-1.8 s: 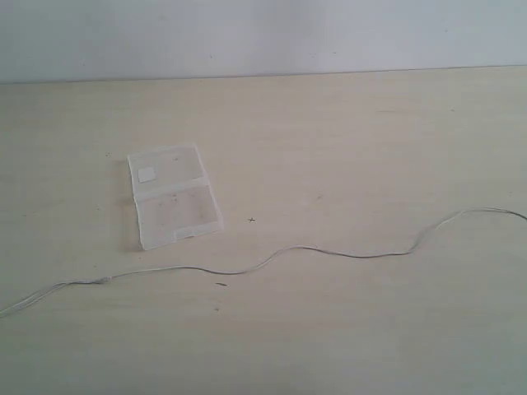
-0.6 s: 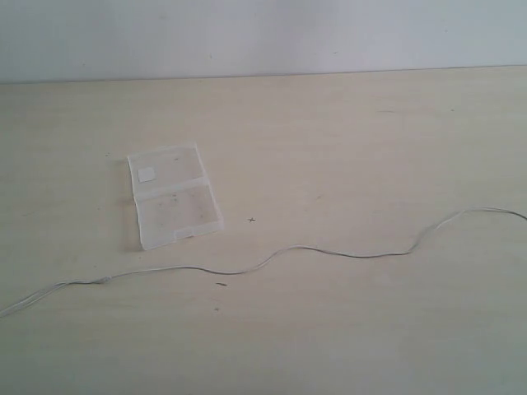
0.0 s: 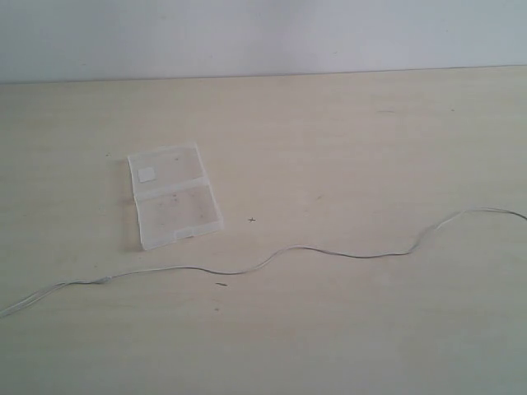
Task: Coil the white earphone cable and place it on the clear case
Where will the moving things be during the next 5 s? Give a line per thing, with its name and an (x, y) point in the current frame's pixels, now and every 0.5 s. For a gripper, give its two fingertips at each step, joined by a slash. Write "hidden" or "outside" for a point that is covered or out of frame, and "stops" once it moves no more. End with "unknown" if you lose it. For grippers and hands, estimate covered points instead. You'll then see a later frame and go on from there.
robot's right gripper: outside outside (416, 117)/(419, 111) (348, 206)/(359, 187) (316, 253)/(314, 215) (280, 249)/(286, 213) (305, 262)/(306, 221) (309, 262)/(307, 221) (290, 255)/(290, 214) (290, 274)/(289, 235) (300, 265)/(300, 229)

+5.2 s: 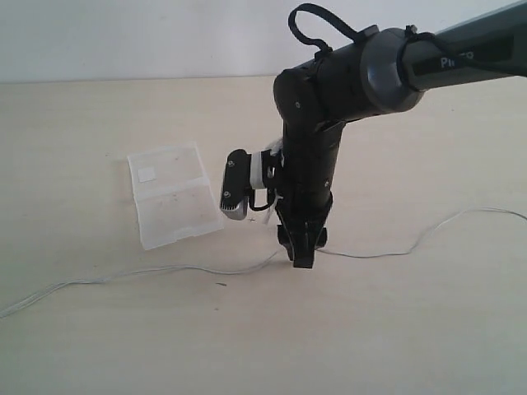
white earphone cable: (262, 263) (262, 264) (261, 261) (258, 248) (246, 221) (226, 189) (206, 180) (251, 161) (304, 162) (320, 162) (320, 160)
robot's right gripper: (298, 260)/(298, 226) (299, 266)/(297, 234) (296, 252)/(296, 248) (292, 234)/(292, 233) (279, 132)/(279, 131) outside outside outside outside outside outside

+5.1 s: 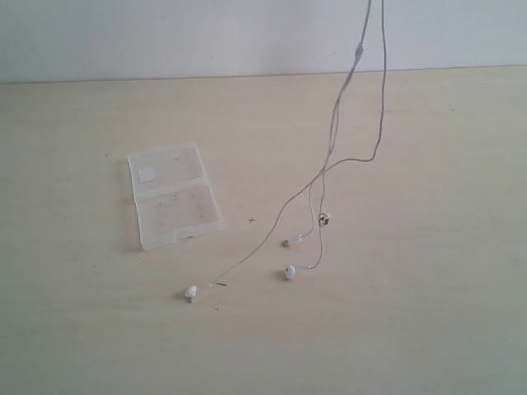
white earphone cable: (319, 160) (313, 158) (306, 157) (303, 156) (303, 156) (303, 156) (303, 156) (304, 157) (311, 156) (321, 145) (322, 129)
robot's left gripper: outside outside (151, 95)/(179, 108) (297, 109)/(344, 157) (319, 113)/(365, 148) (335, 104)/(384, 139) (343, 113)/(372, 134) (357, 124)/(358, 125) (350, 133)/(351, 134) (346, 100)/(347, 101) (331, 81)/(331, 82)

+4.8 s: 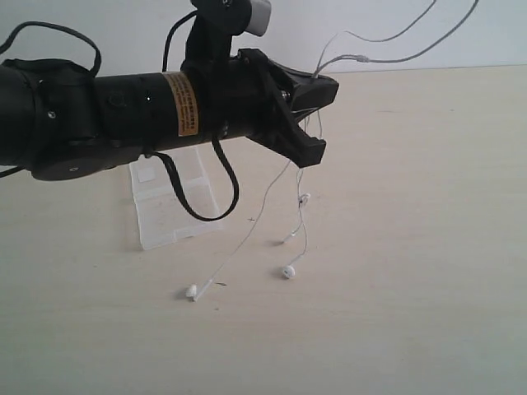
white earphone cable: (326, 135) (317, 119) (309, 119) (299, 129) (290, 140) (278, 150) (282, 148) (277, 141) (296, 133) (318, 125) (317, 125)
robot's left gripper: (335, 89)/(336, 89) (302, 59)/(303, 60) (291, 48)/(292, 48) (291, 48)/(291, 49) (290, 48)/(291, 49) (289, 49)/(290, 49) (289, 49)/(290, 49) (289, 49)/(290, 49) (304, 31)/(305, 32) (335, 40)/(336, 41) (320, 30)/(321, 31)
robot's right gripper: outside outside (480, 33)/(482, 33) (417, 105)/(418, 105) (373, 142)/(382, 136) (340, 184)/(382, 150) (320, 227)/(358, 182) (319, 154)/(365, 138) (301, 139)/(352, 113) (299, 140)/(351, 112) (327, 130)/(388, 91)

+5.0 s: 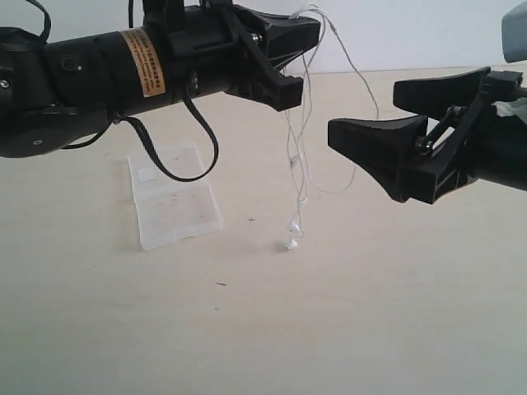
white earphone cable: (317, 125) (322, 125) (325, 124) (324, 123) (323, 123) (324, 121) (327, 120) (329, 119) (330, 118) (335, 115) (339, 112)
robot's left gripper: (320, 30)/(321, 31) (327, 27)/(328, 28) (330, 25)/(331, 26) (335, 20)/(335, 20) (338, 17)/(339, 18) (342, 11)/(343, 12) (343, 11)/(344, 11) (344, 11)/(345, 11) (344, 11)/(345, 11) (345, 14)/(345, 14) (301, 23)/(302, 23)
robot's right gripper: (327, 130)/(388, 91) (315, 134)/(379, 83) (290, 146)/(347, 99) (283, 135)/(337, 104) (276, 159)/(326, 117) (283, 146)/(337, 105) (282, 145)/(336, 107) (283, 142)/(338, 102) (282, 142)/(318, 116) (304, 139)/(307, 136) (320, 132)/(323, 130)

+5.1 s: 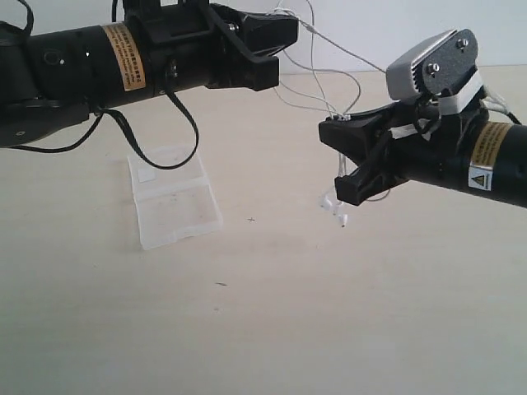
white earphone cable: (339, 111) (355, 100) (347, 120) (331, 133) (322, 147) (320, 154) (365, 113) (376, 77) (401, 39) (425, 66) (368, 103)
robot's left gripper: (298, 27)/(299, 28) (291, 47)/(292, 47) (289, 88)/(316, 104) (283, 99)/(323, 128) (266, 79)/(312, 110) (254, 49)/(304, 77) outside/(300, 24) outside/(250, 32) (185, 11)/(205, 55) (187, 50)/(187, 50) (138, 59)/(138, 59)
robot's right gripper: (321, 130)/(324, 127) (336, 113)/(340, 111) (334, 125)/(338, 123) (324, 114)/(327, 112) (321, 134)/(325, 133) (323, 148)/(327, 147) (355, 103)/(359, 102) (411, 56)/(416, 55) (423, 6)/(427, 4) (483, 51)/(487, 47) (361, 80)/(364, 78)

